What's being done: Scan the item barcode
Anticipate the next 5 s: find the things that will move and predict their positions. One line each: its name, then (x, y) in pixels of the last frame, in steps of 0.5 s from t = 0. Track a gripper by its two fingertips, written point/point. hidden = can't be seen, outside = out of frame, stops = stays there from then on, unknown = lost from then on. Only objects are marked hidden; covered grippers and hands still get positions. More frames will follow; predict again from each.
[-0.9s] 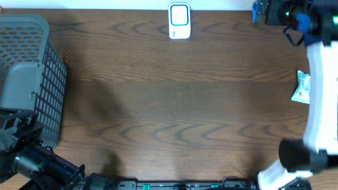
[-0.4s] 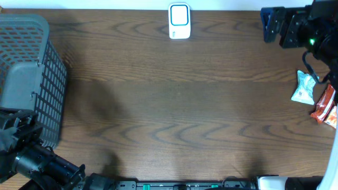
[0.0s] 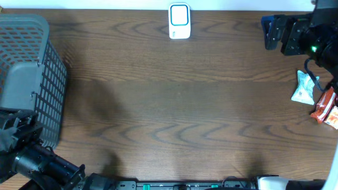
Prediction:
robot's left gripper: outside outside outside outside outside outside outside outside outside outside outside/(2, 105)
robot's right gripper: (263, 18)/(303, 16) (310, 61)/outside outside (290, 93)/outside (261, 95)/(302, 88) (250, 102)/(285, 96) (244, 104)/(274, 101) (241, 108)/(269, 106) stops

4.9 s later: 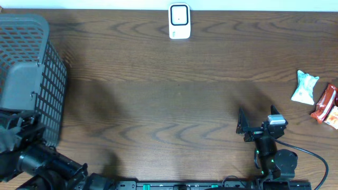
robot's left gripper: outside (22, 116)/(56, 96) (54, 110)/(86, 99) (70, 110)/(98, 101) (74, 112)/(101, 104) (77, 110)/(106, 105) stops

